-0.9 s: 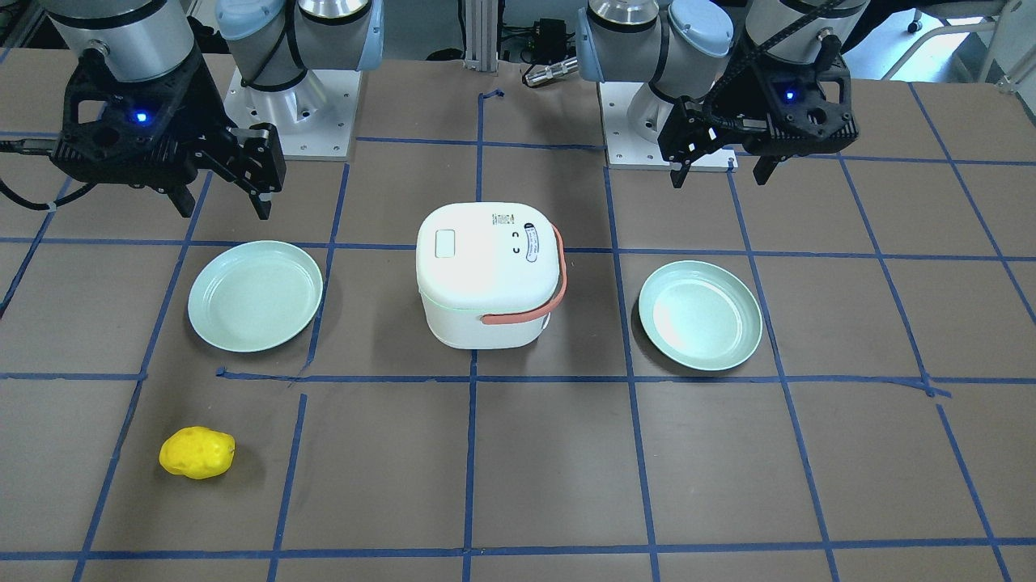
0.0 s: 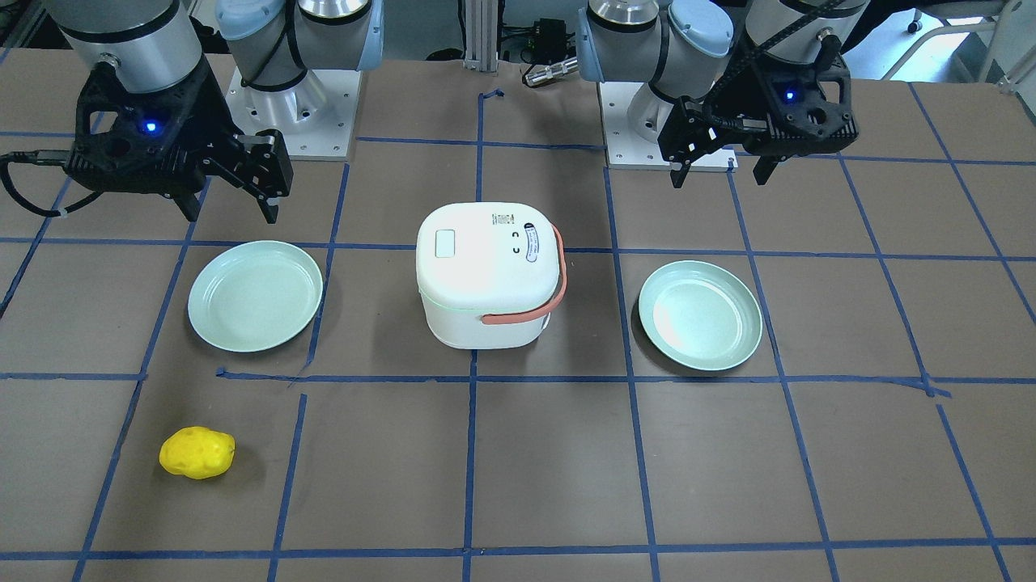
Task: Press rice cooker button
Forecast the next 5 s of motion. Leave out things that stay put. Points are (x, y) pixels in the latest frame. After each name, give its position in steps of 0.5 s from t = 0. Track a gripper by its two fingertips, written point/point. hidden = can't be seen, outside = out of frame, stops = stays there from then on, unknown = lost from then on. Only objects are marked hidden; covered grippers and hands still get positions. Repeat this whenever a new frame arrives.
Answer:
robot's right gripper: (270, 216)/(198, 214) (272, 216)/(199, 214) (298, 216)/(237, 216) (363, 213)/(350, 214) (406, 234)/(399, 235) (435, 243)/(428, 243) (439, 245)/(432, 246) (443, 247)/(436, 248) stops

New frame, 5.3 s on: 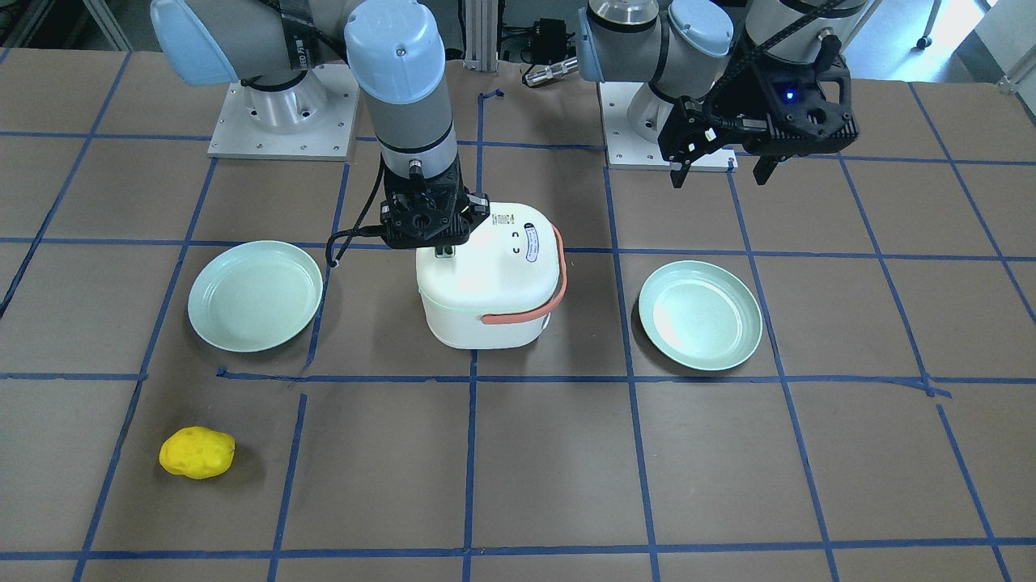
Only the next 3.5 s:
white rice cooker lid: (487, 257) (487, 257) (487, 253) (507, 240) (530, 225) (553, 211) stops
robot's right gripper: (448, 249)/(440, 249) (445, 250)/(440, 251) (446, 248)/(438, 249) (436, 240)/(387, 241) (362, 250)/(293, 247) (280, 254)/(200, 251) (259, 249)/(170, 244) (260, 247)/(170, 243)

